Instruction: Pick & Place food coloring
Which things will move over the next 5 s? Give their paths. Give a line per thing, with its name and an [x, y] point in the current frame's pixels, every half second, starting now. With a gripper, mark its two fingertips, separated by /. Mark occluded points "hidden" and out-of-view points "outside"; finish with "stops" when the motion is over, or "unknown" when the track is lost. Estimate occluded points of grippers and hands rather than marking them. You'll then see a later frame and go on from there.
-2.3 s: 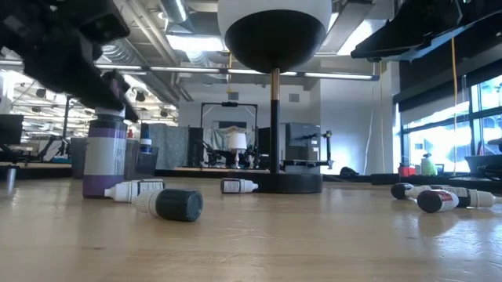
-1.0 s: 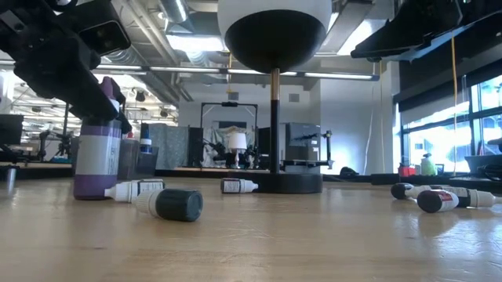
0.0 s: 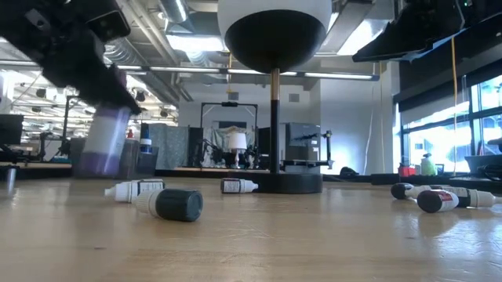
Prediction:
large purple squeeze bottle: [105, 130] [106, 129] [107, 127] [105, 137] [106, 146] stops
robot's left gripper: [141, 110]/[136, 103] [140, 59]/[147, 58] [113, 101]/[122, 103] [108, 118]/[118, 119] [108, 131]/[118, 132] [102, 135]/[116, 136] [110, 126]/[123, 128] [163, 113]/[173, 110] [180, 51]/[168, 34] [129, 102]/[110, 89] [1, 137]/outside
robot's right gripper: [357, 55]/[352, 59] [356, 55]/[351, 58] [354, 61]/[350, 63] [354, 62]/[350, 64] [355, 64]/[351, 65] [357, 67]/[352, 68] [355, 65]/[352, 67] [375, 55]/[374, 72] [365, 78]/[364, 86] [344, 93]/[342, 93] [337, 103]/[338, 102]

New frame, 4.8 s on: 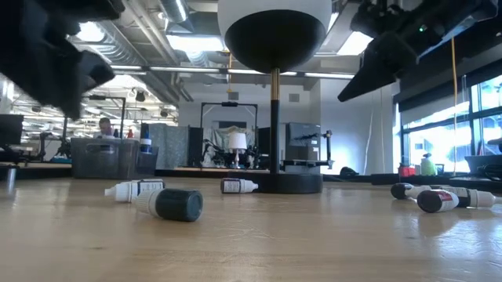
small white-capped dropper bottle: hidden hidden hidden hidden hidden hidden [93, 88] [115, 102] [113, 122] hidden hidden
robot's left gripper: [75, 118]/[46, 104] outside outside outside outside outside [103, 80]/[105, 84] [95, 103]/[100, 107] [121, 134]/[127, 136] [116, 154]/[123, 156] [116, 156]/[122, 159]
robot's right gripper: [338, 101]/[339, 100] [337, 103]/[338, 103] [337, 103]/[338, 103] [337, 103]/[338, 103] [337, 103]/[338, 103] [337, 103]/[338, 103] [337, 104]/[338, 102] [336, 105]/[337, 103] [335, 107]/[337, 105] [340, 111]/[341, 108] [340, 111]/[341, 108]

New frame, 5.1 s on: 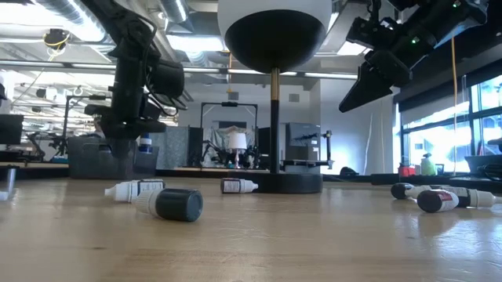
small dark purple dropper bottle: [238, 186] [238, 186] [238, 186] [238, 186] [238, 186] [238, 186] [238, 186] [238, 186] [238, 186] [240, 186] [188, 144]
robot's left gripper: [116, 156]/[122, 159] [116, 158]/[122, 160] [113, 157]/[123, 160] [141, 108]/[149, 109] [173, 90]/[178, 84] [199, 126]/[204, 127] [203, 165]/[208, 172] [214, 164]/[222, 172] [230, 187]/[238, 196] [232, 190]/[234, 195] [177, 152]/[179, 155]

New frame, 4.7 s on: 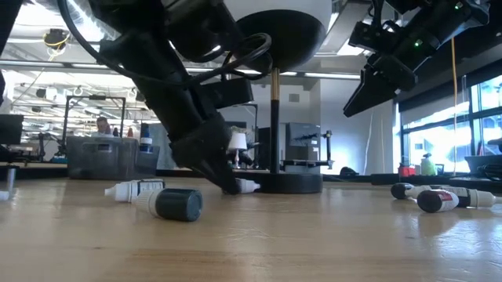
small dark purple dropper bottle: [241, 186] [152, 117] [141, 127] [129, 136] [120, 144] hidden hidden hidden hidden hidden hidden
robot's left gripper: [229, 190]/[231, 194] [150, 119]/[152, 121] [110, 108]/[115, 111] [104, 134]/[109, 137] [116, 148]/[121, 150] [114, 155]/[119, 158] [113, 156]/[120, 159] [123, 105]/[130, 110] [152, 81]/[154, 77] [114, 88]/[98, 73] [13, 155]/outside

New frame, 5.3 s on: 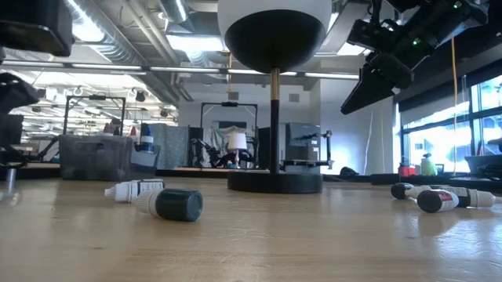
small white-capped dropper bottle: hidden hidden hidden hidden [38, 140] [87, 128] [116, 121] hidden hidden hidden hidden
robot's left gripper: outside outside outside outside [49, 143]/[51, 146] [125, 103]/[130, 106] [117, 138]/[122, 141] [116, 152]/[122, 156] [137, 122]/[142, 126] [161, 107]/[164, 108] [159, 110]/[163, 103]

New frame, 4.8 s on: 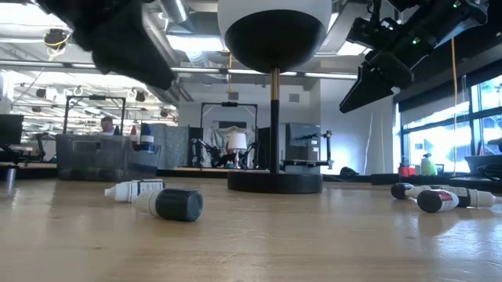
small white-labelled dropper bottle: [144, 186] [144, 186] [146, 186] [152, 156] [138, 143] [117, 134] [101, 136] [93, 151] hidden hidden hidden
robot's left gripper: [172, 87]/[174, 80] [145, 155]/[150, 155] [143, 197]/[144, 205] [149, 181]/[149, 185] [147, 100]/[150, 101] [111, 116]/[116, 117] [95, 136]/[99, 138] [91, 154]/[94, 157] [89, 156]/[93, 159] [87, 154]/[92, 159] [123, 101]/[130, 106]

